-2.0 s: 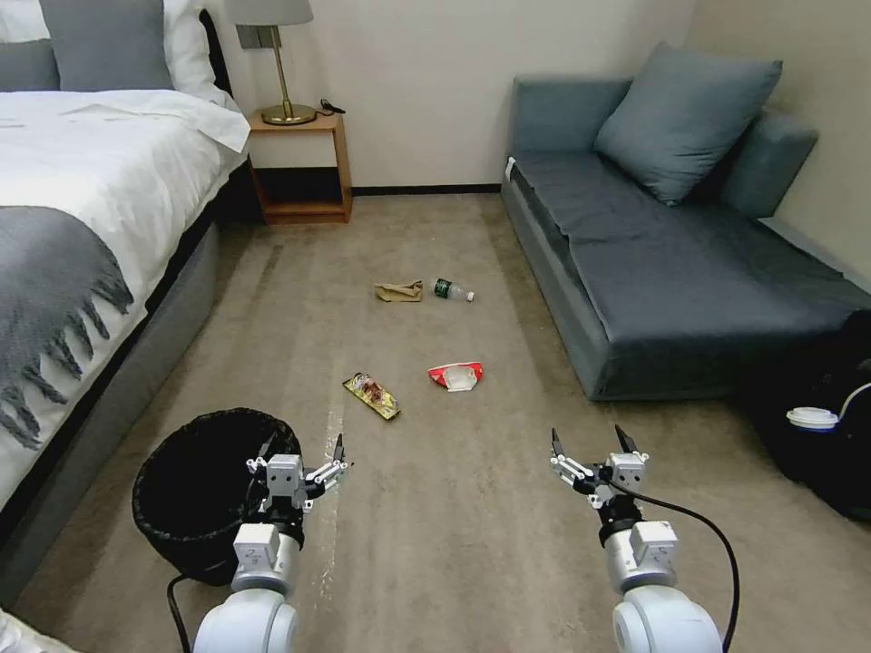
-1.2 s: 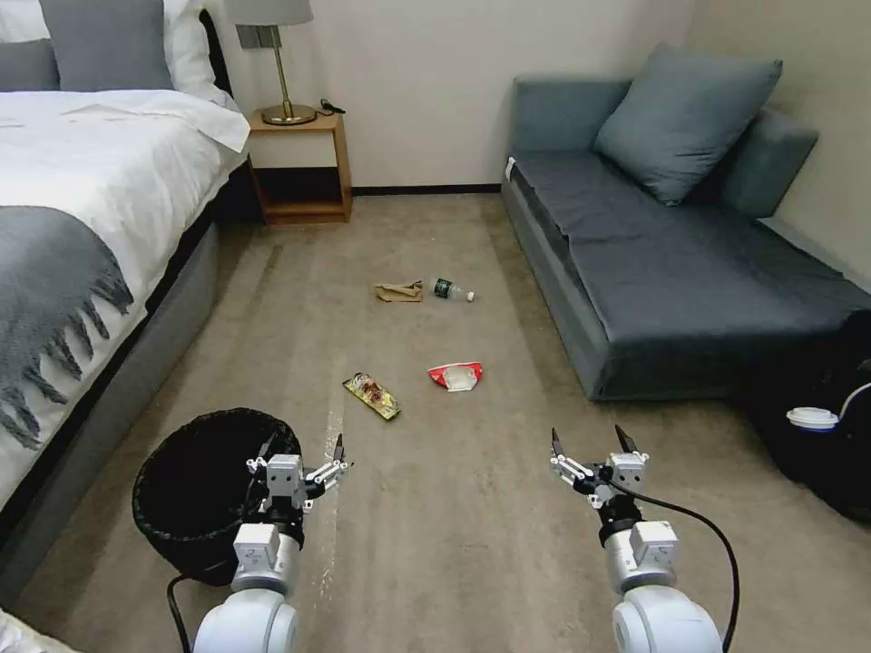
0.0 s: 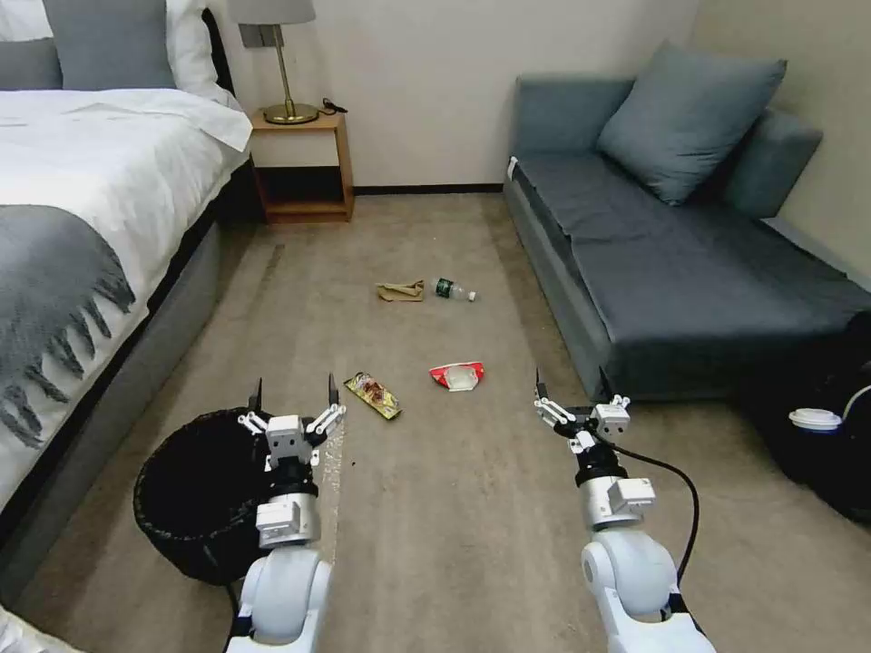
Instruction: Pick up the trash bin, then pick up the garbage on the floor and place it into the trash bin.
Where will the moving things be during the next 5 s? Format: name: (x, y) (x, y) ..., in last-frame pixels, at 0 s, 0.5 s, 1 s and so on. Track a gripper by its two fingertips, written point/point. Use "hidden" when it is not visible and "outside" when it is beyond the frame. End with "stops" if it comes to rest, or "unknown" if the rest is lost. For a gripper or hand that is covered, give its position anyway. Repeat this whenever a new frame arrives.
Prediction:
robot's left gripper: (262, 381)/(329, 373) (260, 399)/(328, 393) (239, 404)/(309, 398) (203, 428)/(275, 413) (152, 496)/(223, 460) (133, 536)/(200, 488) (122, 551)/(184, 496) (134, 549)/(191, 496) (156, 540)/(187, 509) (176, 524)/(177, 523) (164, 510)/(164, 510)
robot's right gripper: (599, 368)/(538, 371) (595, 372)/(535, 377) (621, 371)/(559, 376) (633, 364)/(572, 367) (639, 364)/(577, 365) (631, 373)/(571, 374) (628, 375)/(568, 377) stops

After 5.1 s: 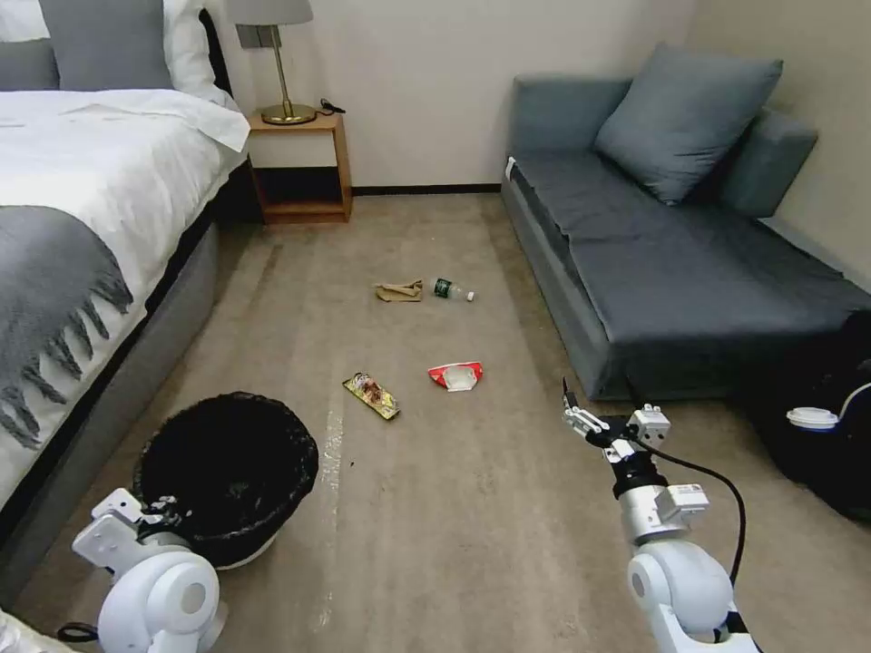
yellow and brown snack wrapper: (372, 396) (372, 396) (372, 396) (372, 396) (371, 396) (370, 401) (368, 419) (364, 446) (360, 477) (354, 519) (349, 557)
red and white snack bag: (456, 375) (456, 375) (456, 375) (456, 375) (456, 376) (456, 381) (458, 397) (459, 420) (460, 448) (462, 485) (464, 518)
robot's left gripper: (160, 506)/(160, 506) (149, 493)/(149, 493) (158, 506)/(159, 506) (148, 511)/(148, 511) stops
robot's right gripper: (628, 379)/(568, 380) (616, 382)/(555, 387) (609, 384)/(548, 393) (605, 385)/(545, 395) (604, 388)/(544, 397) stops

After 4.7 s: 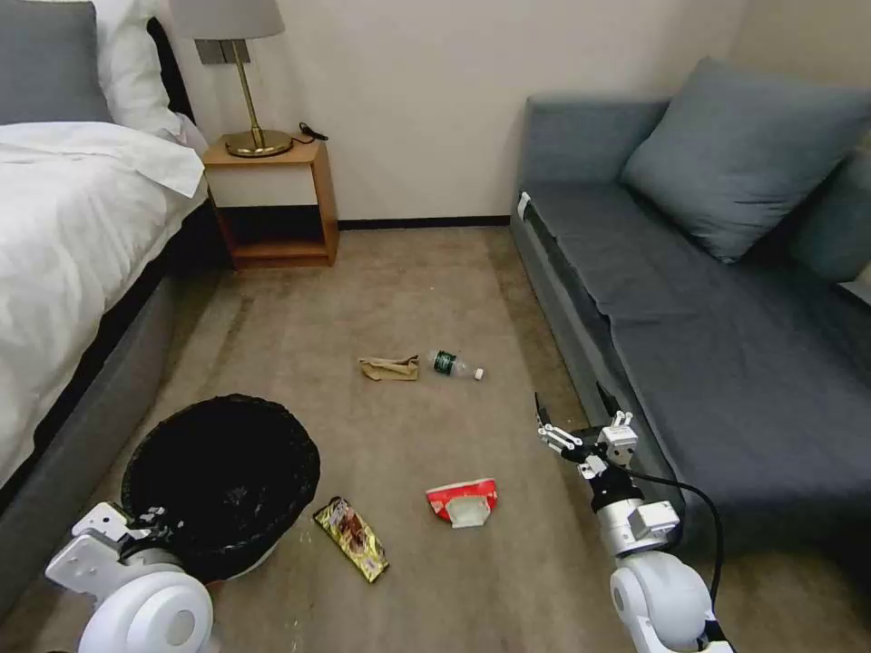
yellow and brown snack wrapper: (351, 539) (348, 570) (348, 570) (348, 570) (348, 570) (348, 570) (348, 570) (347, 569) (346, 567) (345, 563) (346, 550)
red and white snack bag: (463, 502) (465, 529) stops
robot's left gripper: (146, 514)/(146, 513) (147, 513)/(147, 513) (155, 513)/(155, 513) (157, 513)/(157, 512) (168, 518)/(168, 518) (154, 520)/(155, 519) (153, 522)/(153, 522) (144, 523)/(144, 523) stops
robot's right gripper: (599, 386)/(540, 396) (598, 385)/(538, 395) (542, 405)/(489, 428) (454, 470)/(419, 518) (398, 517)/(375, 575) (367, 548)/(349, 607) (367, 532)/(352, 586) (361, 551)/(347, 608) (367, 549)/(353, 605) (365, 561)/(357, 596) (365, 568)/(363, 573)

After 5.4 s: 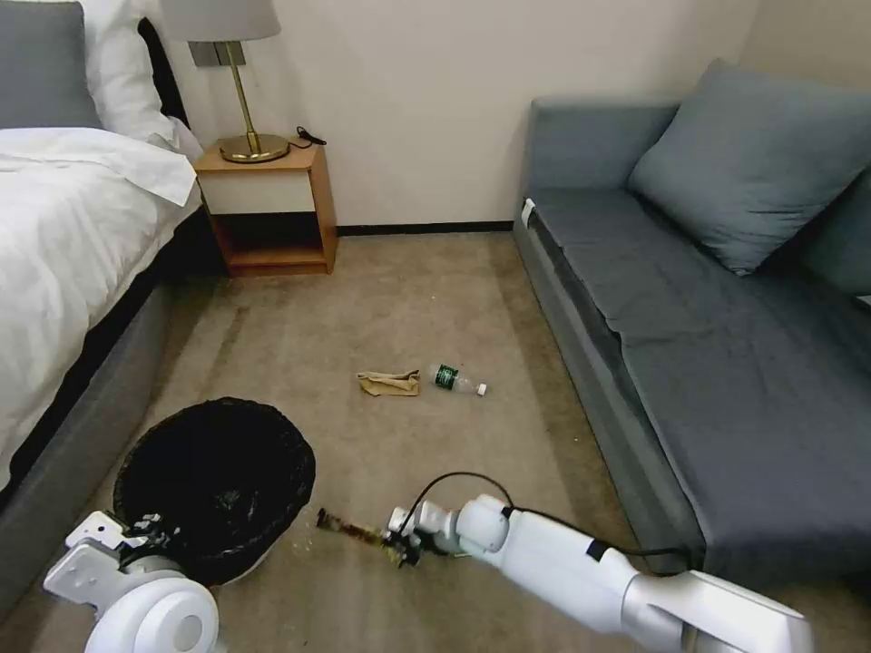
yellow and brown snack wrapper: (359, 535) (414, 468) (348, 383) (262, 388) (190, 443) (216, 478) (235, 504) (241, 507) stops
robot's right gripper: (385, 540)/(385, 540) (438, 467)/(438, 467) (381, 366)/(381, 366) (241, 446)/(241, 446) (230, 454)/(230, 454) (255, 455)/(246, 480) (254, 423)/(230, 482) (322, 349)/(291, 402) (449, 354)/(418, 390) (486, 432)/(460, 468) (499, 478)/(480, 521)

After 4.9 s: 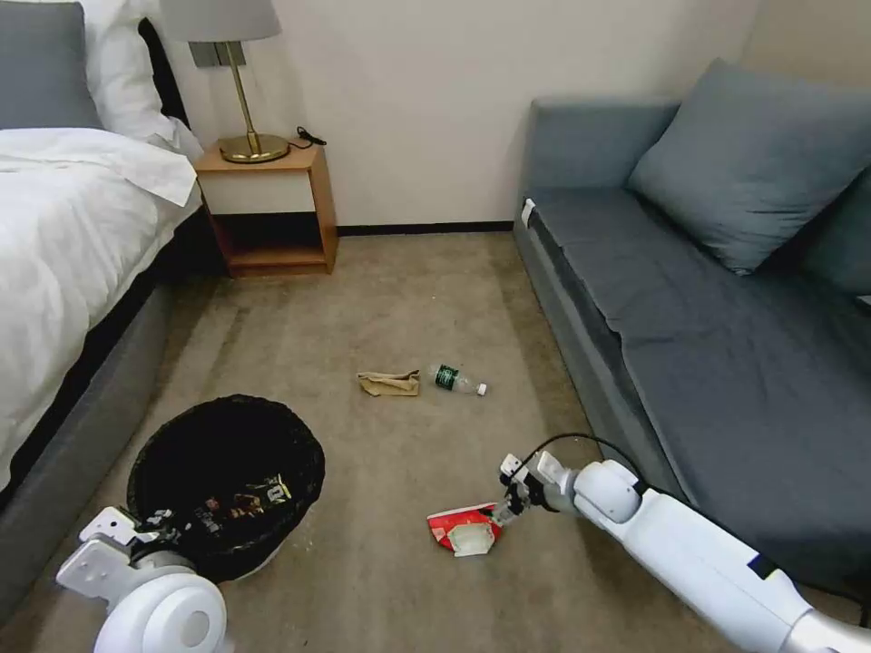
red and white snack bag: (465, 529) (465, 529) (465, 529) (464, 528) (472, 523) (430, 488) (376, 446) (321, 403) (246, 442) (238, 467) (246, 491)
robot's right gripper: (499, 469)/(480, 511) (490, 503)/(474, 549) (489, 503)/(473, 546) (481, 517)/(472, 542) (483, 526)/(483, 527) (484, 498)/(484, 498) (457, 423)/(457, 423) (332, 400)/(332, 400) (259, 452)/(259, 452) (241, 469)/(241, 470) (257, 449)/(242, 486)

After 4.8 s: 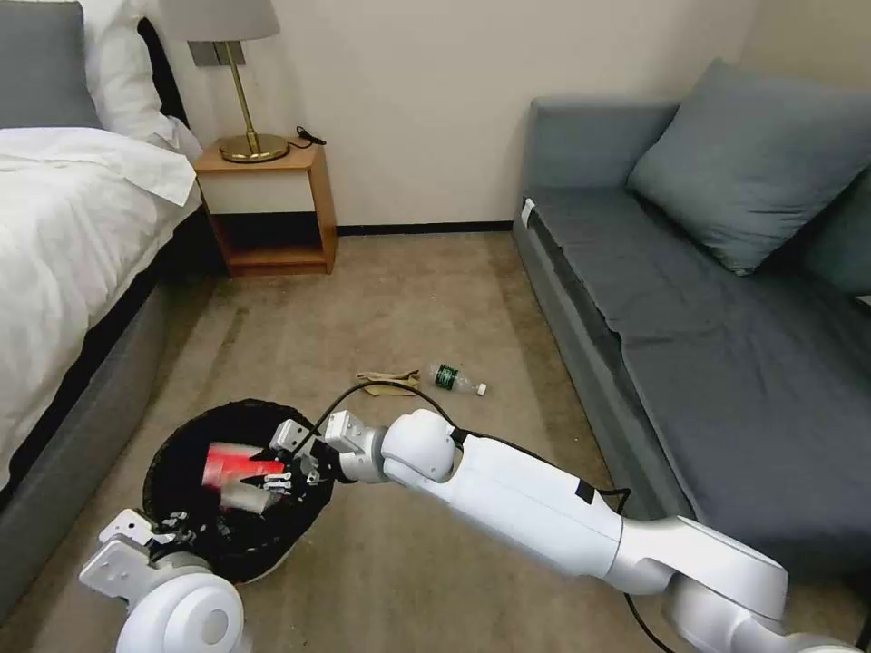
red and white snack bag: (244, 476) (248, 514) (256, 529) (260, 531) stops
robot's left gripper: (167, 519)/(167, 519) (167, 519)/(167, 519) (173, 518)/(173, 518) (178, 517)/(178, 517) stops
robot's right gripper: (254, 457)/(245, 480) (275, 404)/(251, 458) (414, 318)/(372, 355) (532, 347)/(481, 361) (559, 381)/(505, 389) (561, 389)/(507, 400) (555, 387)/(501, 399) (554, 387)/(500, 399) stops

